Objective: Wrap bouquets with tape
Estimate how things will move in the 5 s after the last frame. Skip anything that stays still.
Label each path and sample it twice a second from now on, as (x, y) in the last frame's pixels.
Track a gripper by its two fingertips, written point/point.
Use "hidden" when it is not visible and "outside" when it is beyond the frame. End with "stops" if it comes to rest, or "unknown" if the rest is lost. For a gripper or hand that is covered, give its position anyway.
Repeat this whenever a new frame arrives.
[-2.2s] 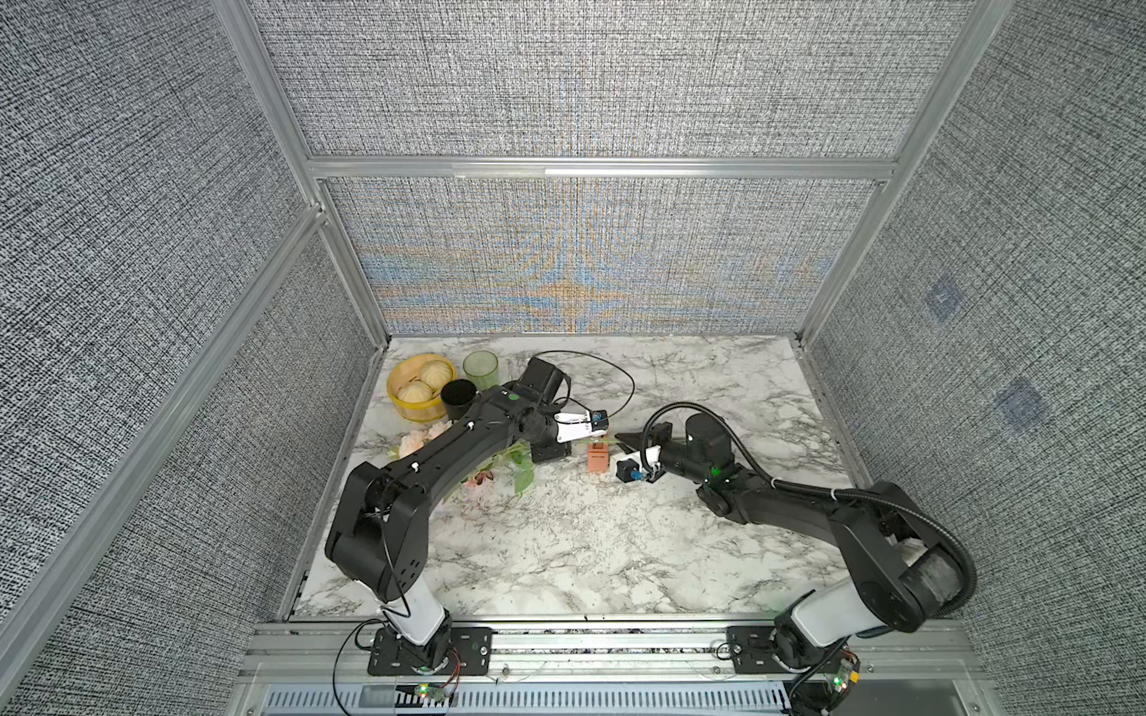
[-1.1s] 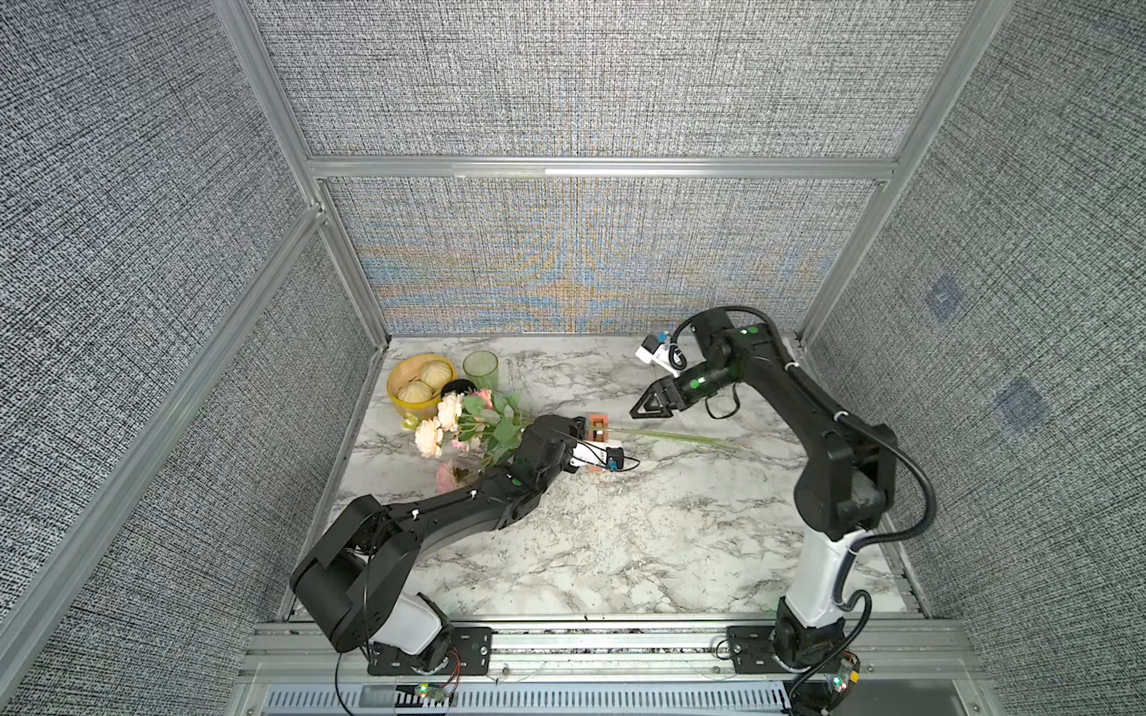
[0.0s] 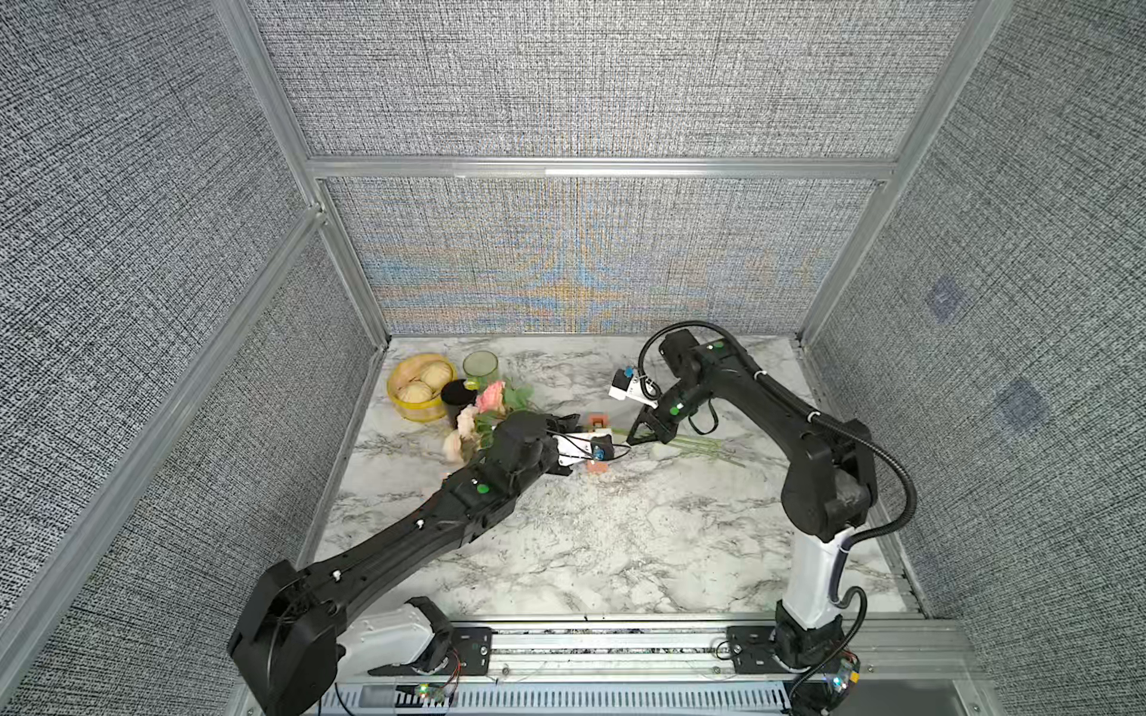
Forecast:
pink flower bouquet: (514, 426) (510, 448) (507, 458) (507, 458) (503, 458) (503, 458) (502, 454) (505, 453) (500, 441) stops
robot's left gripper: (576, 414)/(578, 425) (543, 384)/(563, 422) (564, 422)/(574, 456) (569, 434)/(577, 464) (573, 455)/(573, 458) (575, 450)/(579, 472) (575, 460)/(575, 462) (571, 449)/(572, 453) (578, 444)/(577, 447) (585, 429)/(585, 433) (585, 432)/(585, 435)
robot's right gripper: (630, 442)/(630, 441) (626, 444)/(626, 442) (613, 444)/(613, 442) (611, 440)/(611, 438) (611, 443)/(611, 441) (611, 443)/(612, 441) (614, 439)/(614, 436) (630, 464)/(641, 419) (651, 397)/(667, 392) (628, 442)/(632, 435) (628, 456)/(628, 449)

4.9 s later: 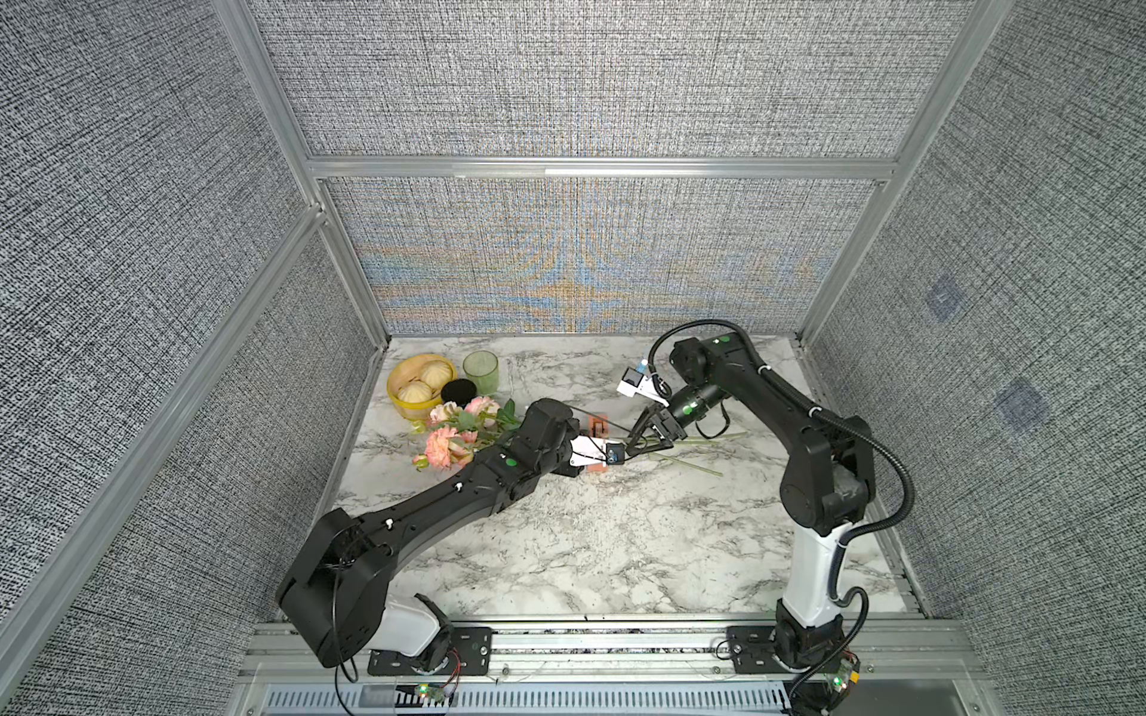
pink flower bouquet: (501, 435) (496, 440) (496, 440) (498, 442) (504, 452) (507, 459) (504, 454) (494, 439) (488, 426) (485, 428) (488, 439)
robot's left gripper: (586, 431)/(586, 434) (578, 434)/(578, 438) (558, 398)/(572, 445) (551, 405)/(572, 453) (559, 433)/(569, 474) (561, 443)/(564, 457) (563, 445)/(563, 448) (566, 447)/(566, 450) (573, 433)/(573, 436) (574, 430)/(574, 433) (558, 425)/(565, 450)
robot's right gripper: (629, 454)/(629, 445) (623, 454)/(624, 453) (623, 448)/(623, 447) (621, 449)/(621, 448) (612, 440)/(612, 438) (616, 433)/(616, 432) (618, 443)/(619, 419) (647, 443)/(654, 406) (635, 447)/(638, 428) (627, 456)/(627, 448) (624, 453)/(624, 452)

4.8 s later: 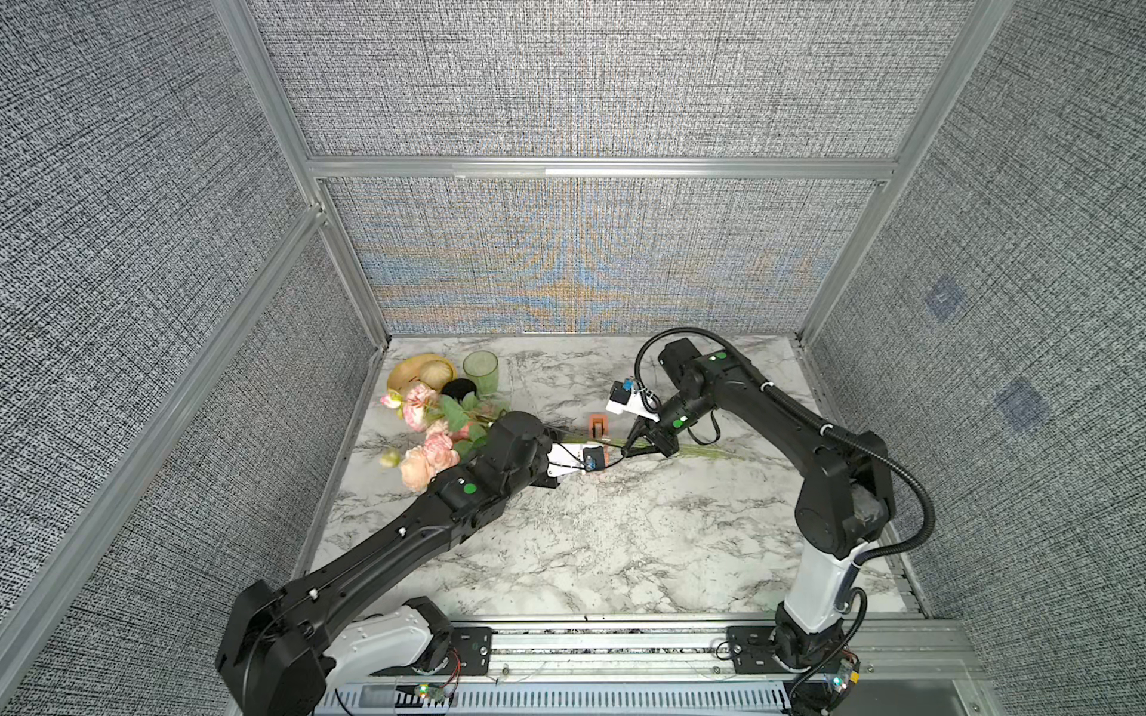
pink flower bouquet: (485, 437) (492, 442) (499, 451) (500, 477) (497, 495) (497, 502) (501, 512) stops
robot's left gripper: (565, 427)/(567, 445) (554, 413)/(566, 451) (565, 441)/(573, 482) (566, 452)/(570, 477) (563, 465)/(563, 467) (566, 487)/(566, 489) (565, 517)/(565, 519) stops
robot's right gripper: (625, 454)/(625, 453) (617, 464)/(617, 462) (610, 442)/(610, 441) (611, 445)/(611, 444) (606, 464)/(609, 437) (651, 495)/(677, 448) (658, 422)/(684, 438) (607, 451)/(621, 467) (596, 459)/(607, 472) (596, 462)/(601, 469) (596, 465)/(598, 468)

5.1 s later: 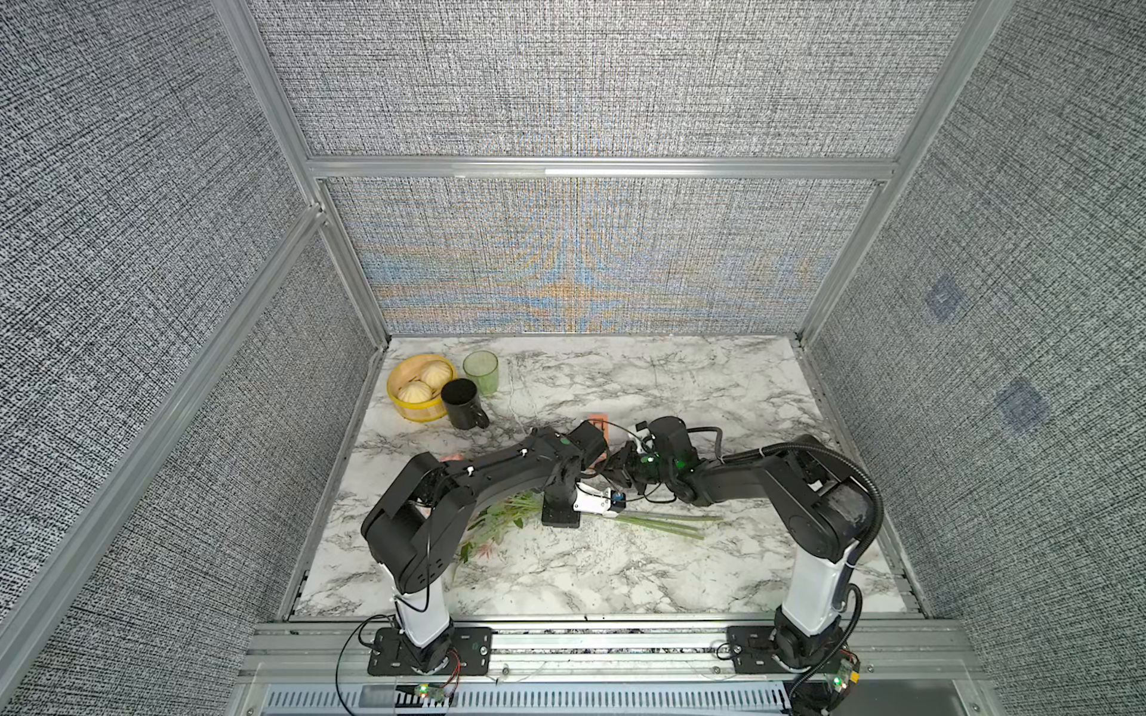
pink flower bouquet: (507, 512) (507, 512) (503, 506) (497, 498) (497, 490) (498, 489) (498, 486) (495, 469) (492, 448) (489, 427) (493, 440)
robot's left gripper: (567, 520)/(566, 522) (565, 519)/(565, 521) (570, 500)/(570, 502) (569, 477)/(569, 479) (566, 460)/(566, 462) (570, 464)/(570, 467) (570, 463)/(570, 465) (570, 461)/(570, 464) (563, 437)/(569, 459) (550, 409)/(569, 461) (549, 396)/(567, 447)
robot's right gripper: (596, 467)/(597, 468) (604, 481)/(604, 482) (611, 457)/(620, 469) (679, 423)/(692, 436) (726, 428)/(753, 418) (650, 454)/(660, 412) (649, 460)/(648, 428) (642, 451)/(642, 444) (638, 439)/(639, 437) (634, 423)/(635, 421) (633, 424)/(634, 422)

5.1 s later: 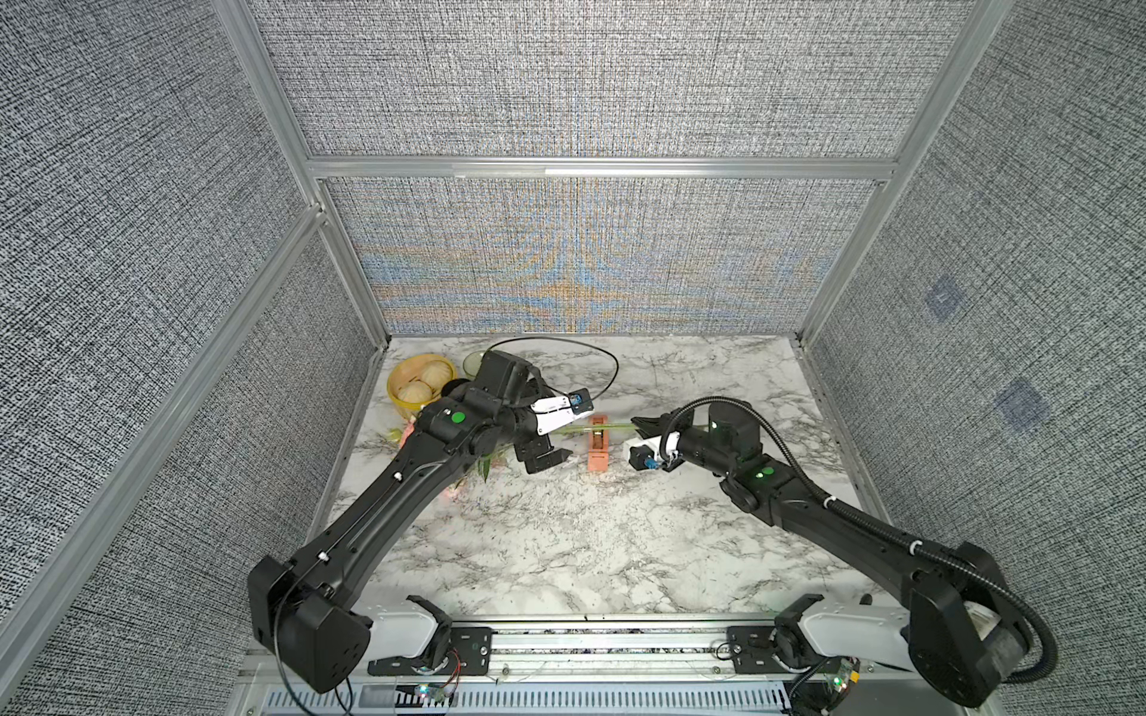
robot's left gripper: (554, 400)/(569, 451) (559, 432)/(563, 457) (559, 432)/(559, 435) (562, 438)/(562, 441) (566, 441)/(566, 443) (562, 443)/(562, 446) (562, 447)/(562, 450) (563, 455)/(564, 458) (563, 458)/(564, 461) (567, 465)/(567, 467) (562, 446)/(563, 449)
robot's right gripper: (633, 421)/(633, 419) (633, 408)/(633, 407) (640, 443)/(652, 402) (610, 479)/(625, 440) (571, 463)/(582, 433) (574, 474)/(579, 443) (577, 449)/(586, 418) (587, 423)/(599, 394) (610, 398)/(627, 374) (659, 381)/(680, 359) (667, 451)/(687, 422)

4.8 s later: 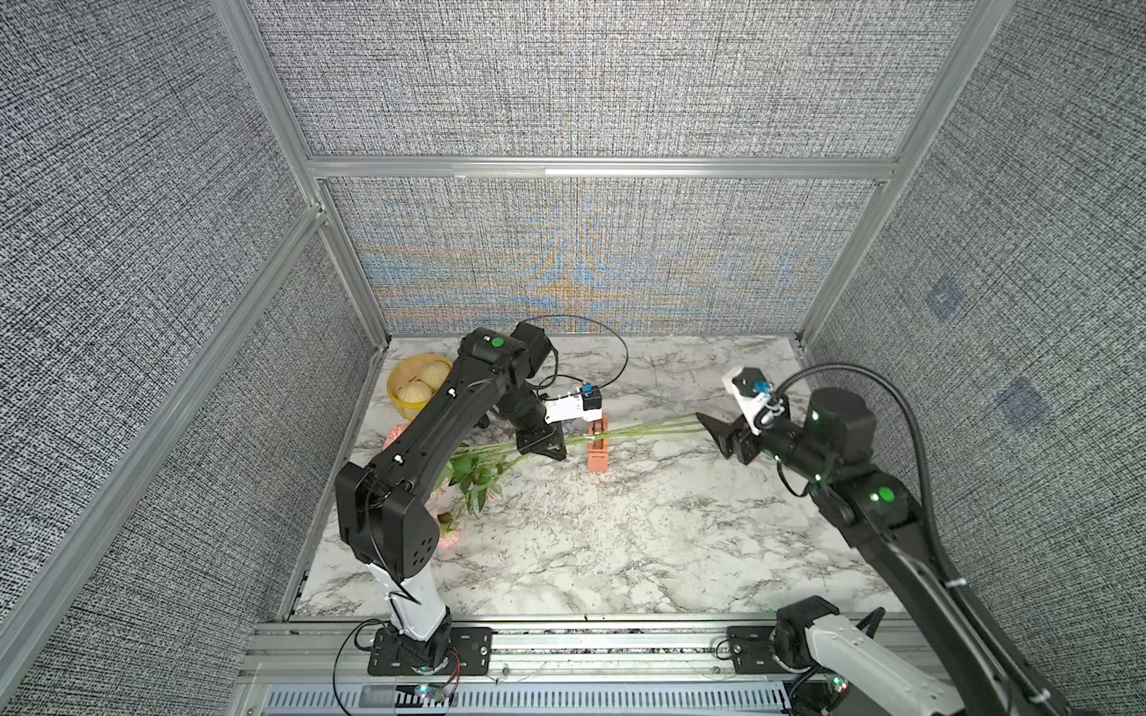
robot's right gripper: (697, 414)/(726, 387) (599, 477)/(609, 447) (571, 439)/(585, 411) (580, 442)/(582, 436) (583, 438)/(583, 437) (583, 425)/(589, 415) (599, 415)/(606, 405) (640, 407)/(650, 395) (615, 480)/(618, 455) (594, 451)/(596, 429) (598, 448)/(600, 429)

